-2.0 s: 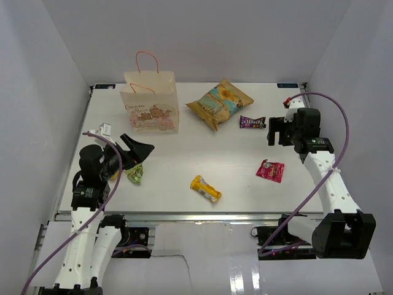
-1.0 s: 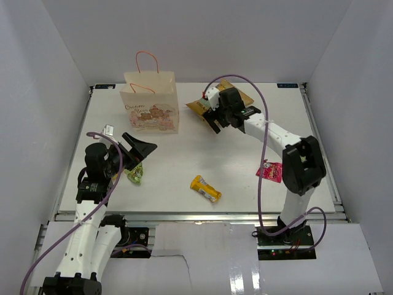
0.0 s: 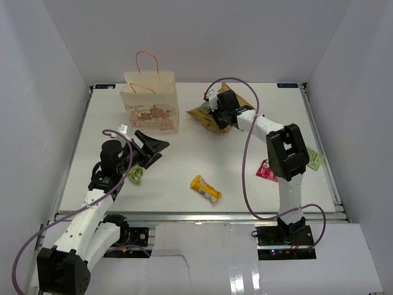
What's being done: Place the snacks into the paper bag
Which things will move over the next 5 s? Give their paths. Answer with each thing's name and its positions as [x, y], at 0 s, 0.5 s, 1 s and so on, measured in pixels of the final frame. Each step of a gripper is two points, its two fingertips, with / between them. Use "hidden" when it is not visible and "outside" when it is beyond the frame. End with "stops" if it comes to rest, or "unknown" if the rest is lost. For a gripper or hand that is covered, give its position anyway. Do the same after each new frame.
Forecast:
tan and teal chip bag: [220, 108] [224, 134] [224, 145] [225, 150] [224, 151] [211, 121] [196, 75] [163, 53] [147, 56] [155, 61] [157, 75]
purple candy packet: [252, 122] [271, 143] [274, 147] stops
robot's left gripper: [161, 154]/[168, 143] [192, 152]/[203, 141] [196, 151]/[208, 140] [197, 146]/[209, 135] [206, 140]/[207, 140] [201, 122]/[202, 122] [182, 67]/[183, 67] [148, 43]/[149, 41] [131, 44]/[132, 43] [143, 50]/[143, 49] [145, 62]/[146, 60]
robot's right gripper: [218, 124]/[219, 124] [225, 144]/[225, 143] [223, 152]/[223, 152] [222, 156]/[222, 156] [220, 159]/[220, 159] [220, 148]/[226, 132] [233, 131]/[245, 114] [240, 132]/[255, 120] [241, 133]/[256, 121] [241, 136]/[256, 124] [240, 137]/[255, 125]

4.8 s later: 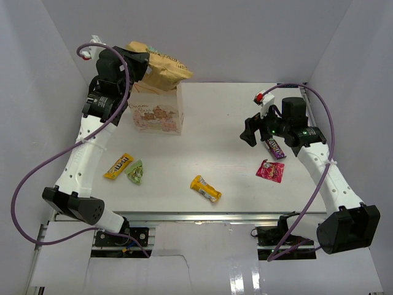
tan and teal chip bag: [157, 66] [156, 83] [155, 99] [154, 109] stops
yellow snack bar: [206, 189] [206, 189] [206, 189] [206, 189] [206, 189] [206, 189] [207, 188] [209, 185] [197, 122] [174, 93] [160, 89]
robot's left gripper: [145, 54]/[146, 53] [145, 66]/[145, 65] [139, 69]/[146, 52] [127, 61]/[139, 46] [116, 144]/[131, 135] [129, 173]/[140, 159] [130, 181]/[140, 167] [130, 185]/[140, 170] stops
robot's right gripper: [241, 136]/[256, 124] [240, 137]/[255, 126] [239, 139]/[252, 127] [235, 156]/[242, 141] [220, 187]/[225, 171] [204, 196]/[212, 181] [202, 192]/[209, 179] [206, 186]/[208, 181] [202, 134]/[204, 130] [167, 79]/[170, 74] [157, 82]/[161, 75]

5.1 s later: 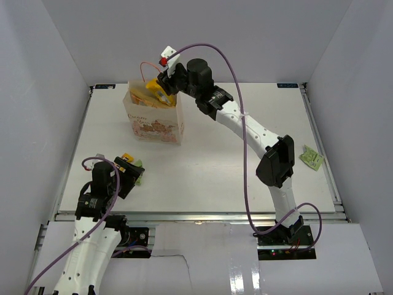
crumpled green snack packet: [134, 173] [134, 173] [134, 173] [138, 170] [140, 152] [135, 83] [148, 77] [165, 90] [171, 104] stops
robot's left gripper: [133, 183]/[142, 169] [132, 183]/[143, 168] [129, 176]/[144, 167] [134, 175]/[141, 172] [138, 158]/[141, 156] [134, 86]/[138, 85] [152, 78]/[155, 77] [151, 79]/[161, 74] [133, 77]/[149, 73] [123, 150]/[139, 144] [132, 163]/[144, 155]
robot's right gripper: [157, 81]/[164, 72] [172, 97]/[180, 85] [222, 151]/[229, 139] [226, 158]/[232, 146] [226, 158]/[232, 146] [227, 157]/[233, 145] [229, 155]/[236, 142] [230, 154]/[237, 142] [243, 146]/[257, 137] [268, 147]/[283, 141] [268, 152]/[278, 147]

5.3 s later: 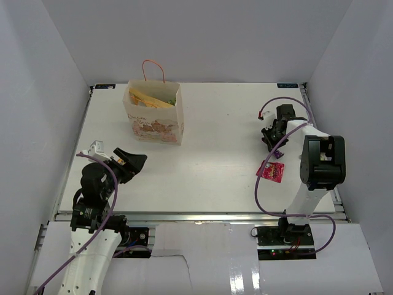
purple candy packet: [273, 147] [254, 108] [191, 87] hidden hidden hidden hidden hidden hidden hidden hidden
yellow M&M's packet: [119, 167] [119, 167] [119, 167] [119, 167] [119, 167] [119, 167] [119, 167] [118, 163] [115, 135] [114, 107] [124, 73]
robot's left gripper: [134, 164]/[145, 155] [135, 162]/[146, 153] [136, 162]/[147, 153] [135, 163]/[146, 154] [130, 162]/[144, 151] [120, 153]/[139, 151] [118, 160]/[134, 166] [118, 161]/[129, 166] [119, 157]/[122, 158] [112, 107]/[116, 108] [122, 68]/[126, 69]
robot's right gripper: [270, 150]/[272, 149] [248, 110]/[250, 108] [171, 72]/[172, 69] [155, 85]/[159, 79] [166, 87]/[173, 77] [226, 135]/[232, 123] [239, 148]/[246, 137] [241, 149]/[248, 138] [242, 150]/[249, 139] stops

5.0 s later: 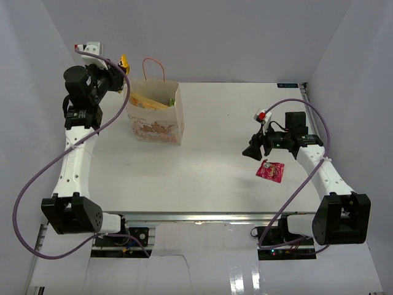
yellow M&M's packet: [123, 73] [134, 83] [141, 92] [146, 96] stops
red snack packet: [270, 171] [270, 171] [270, 171] [270, 171] [270, 171] [270, 171] [270, 171] [269, 171] [262, 167] [217, 129] [168, 84]
robot's left gripper: [121, 69]/[124, 69] [134, 78]/[137, 78] [135, 90]/[141, 89] [130, 85]/[140, 84] [124, 81]/[136, 81] [108, 123]/[127, 121] [125, 160]/[139, 153] [131, 165]/[143, 157] [134, 168]/[146, 159] [138, 168]/[148, 159] [139, 168]/[149, 159]
robot's right gripper: [242, 152]/[249, 142] [242, 154]/[249, 144] [242, 155]/[249, 146] [243, 159]/[249, 149] [243, 158]/[249, 149] [251, 158]/[261, 150] [268, 172]/[273, 160] [267, 171]/[271, 161] [261, 169]/[261, 168] [216, 110]/[216, 110] [168, 76]/[169, 76]

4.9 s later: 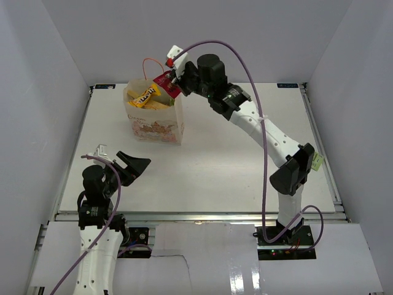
red snack packet: [168, 84] [164, 85] [164, 97] [163, 103] stops
flat light green snack packet: [311, 158] [311, 158] [311, 158] [311, 158] [311, 158] [310, 157] [311, 156] [287, 149] [229, 157] [178, 163] [165, 168]
robot's left gripper: [139, 168]/[149, 159] [139, 168]/[149, 159] [139, 168]/[149, 159] [140, 168]/[150, 160] [144, 167]/[153, 159] [146, 168]/[154, 159] [147, 169]/[155, 161] [148, 170]/[155, 162] [150, 169]/[157, 159] [156, 172]/[160, 160] [165, 173]/[168, 166]
robot's right gripper: [172, 78]/[172, 78] [166, 78]/[169, 76] [164, 86]/[171, 78] [224, 100]/[234, 89] [294, 155]/[307, 154] [298, 158]/[311, 161] [303, 156]/[304, 156] [284, 156]/[284, 156] [236, 163]/[236, 163] [187, 168]/[187, 168] [174, 169]/[174, 169]

